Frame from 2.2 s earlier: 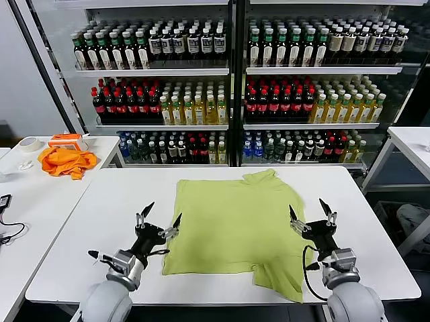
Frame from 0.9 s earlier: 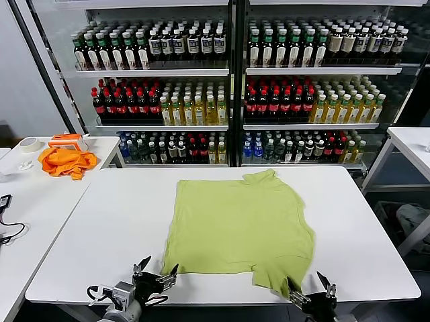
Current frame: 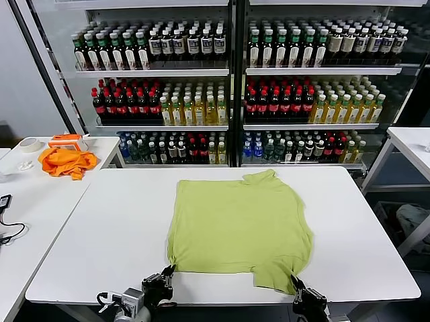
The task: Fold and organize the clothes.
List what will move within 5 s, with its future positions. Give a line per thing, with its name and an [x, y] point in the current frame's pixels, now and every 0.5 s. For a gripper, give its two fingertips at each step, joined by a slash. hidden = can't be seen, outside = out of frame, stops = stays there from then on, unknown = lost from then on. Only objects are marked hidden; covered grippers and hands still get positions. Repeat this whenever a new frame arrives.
light green T-shirt: [241, 229] [239, 233] [237, 238] [235, 234] [236, 228] [236, 227] [236, 227] [236, 227] [236, 227] [234, 228] [232, 235]
robot's left gripper: [171, 267]/[173, 268] [163, 266]/[164, 266] [148, 275]/[150, 275] [154, 256]/[156, 256] [161, 234]/[163, 234] [166, 226]/[168, 226] [158, 221]/[167, 223] [154, 230]/[176, 236] [159, 238]/[175, 242] [166, 246]/[169, 247] [158, 258]/[160, 259]
robot's right gripper: [294, 277]/[292, 277] [297, 277]/[295, 277] [299, 284]/[297, 285] [298, 261]/[296, 261] [296, 252]/[294, 252] [294, 248]/[292, 249] [301, 244]/[288, 246] [312, 250]/[286, 254] [306, 255]/[290, 256] [299, 256]/[297, 257] [297, 262]/[295, 262]

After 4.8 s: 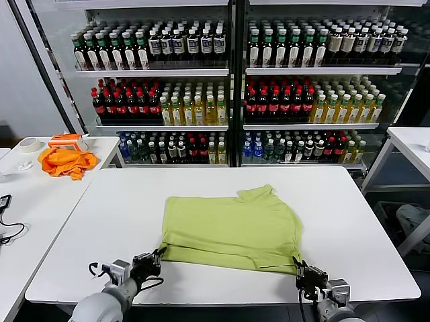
light green T-shirt: [233, 230] [230, 243] [230, 249] [230, 249] [229, 249] [228, 249] [228, 249] [228, 249] [227, 250] [226, 251] [225, 253]
robot's left gripper: [161, 253]/[162, 253] [157, 263]/[158, 263] [149, 263]/[159, 267] [145, 245]/[169, 254] [148, 221]/[171, 229] [147, 205]/[168, 212] [149, 203]/[170, 209] [150, 206]/[171, 211] [159, 211]/[170, 214] [165, 208]/[166, 208] [164, 212]/[165, 213]
robot's right gripper: [297, 259]/[295, 259] [297, 272]/[295, 273] [304, 278]/[291, 280] [316, 249]/[286, 253] [299, 212]/[273, 214] [284, 197]/[261, 198] [279, 197]/[257, 197] [278, 198]/[256, 198] [272, 200]/[261, 200] [266, 198]/[265, 198] [273, 200]/[271, 200]

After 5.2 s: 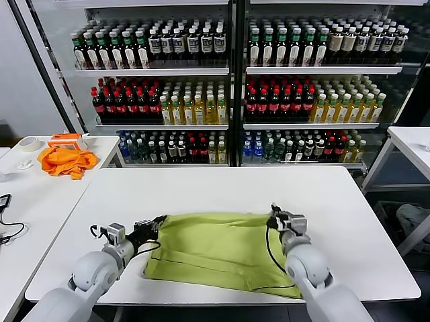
light green T-shirt: [225, 254] [225, 257] [225, 259] [225, 260] [225, 260] [225, 260] [225, 260] [225, 260] [227, 260] [220, 260] [197, 258]
robot's left gripper: [164, 217]/[165, 218] [166, 230]/[167, 231] [166, 234]/[167, 234] [165, 234]/[166, 234] [162, 236]/[163, 237] [163, 240]/[164, 241] [153, 231]/[167, 235] [145, 242]/[169, 245] [154, 249]/[165, 250] [162, 249]/[164, 249] [120, 237]/[122, 237]
robot's right gripper: [276, 208]/[274, 208] [280, 225]/[279, 225] [283, 232]/[281, 233] [283, 237]/[281, 238] [283, 240]/[281, 240] [284, 244]/[280, 245] [298, 240]/[276, 243] [314, 237]/[284, 241] [317, 237]/[287, 240] [317, 236]/[287, 240] [317, 231]/[287, 234]

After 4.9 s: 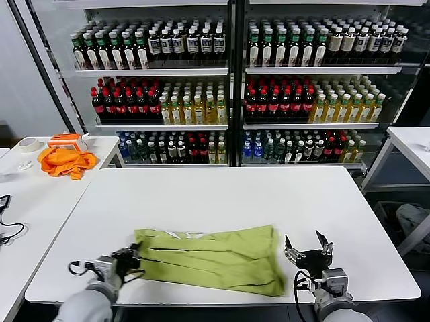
light green T-shirt: [210, 260] [146, 252] [158, 252] [169, 253] [175, 254] [175, 255] [175, 255] [176, 255] [176, 255] [153, 248] [114, 238]
robot's left gripper: [134, 241]/[136, 241] [76, 225]/[78, 226] [124, 221]/[126, 221] [171, 231]/[173, 231] [189, 232]/[191, 232] [200, 235]/[207, 237] [171, 221]/[193, 223] [131, 234]/[157, 236] [131, 244]/[155, 245] [143, 249]/[153, 250] [124, 235]/[126, 236]
robot's right gripper: [317, 232]/[287, 236] [315, 228]/[286, 231] [319, 227]/[289, 230] [321, 227]/[291, 230] [326, 228]/[295, 230] [325, 228]/[295, 231] [319, 225]/[289, 228] [319, 223]/[289, 227] stops

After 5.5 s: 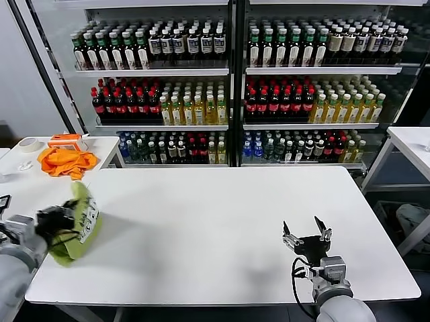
light green T-shirt: [75, 227] [130, 237] [164, 243] [173, 244] [174, 244] [183, 241] [198, 235] [216, 230] [236, 225] stops
robot's left gripper: [73, 201]/[75, 202] [161, 233]/[162, 233] [184, 214]/[192, 216] [136, 198]/[160, 201] [120, 204]/[147, 209] [119, 209]/[146, 214] [118, 210]/[145, 215] [122, 210]/[148, 216] [126, 215]/[152, 220] [130, 208]/[155, 214] [129, 196]/[154, 204]
robot's right gripper: [316, 218]/[286, 222] [318, 218]/[288, 222] [317, 218]/[287, 221] [271, 222]/[245, 227] [229, 232]/[205, 239] [213, 242]/[199, 246] [212, 235]/[211, 235] [251, 219]/[250, 220] [277, 209]/[269, 211] [309, 196]/[285, 201] [334, 187]/[307, 191]

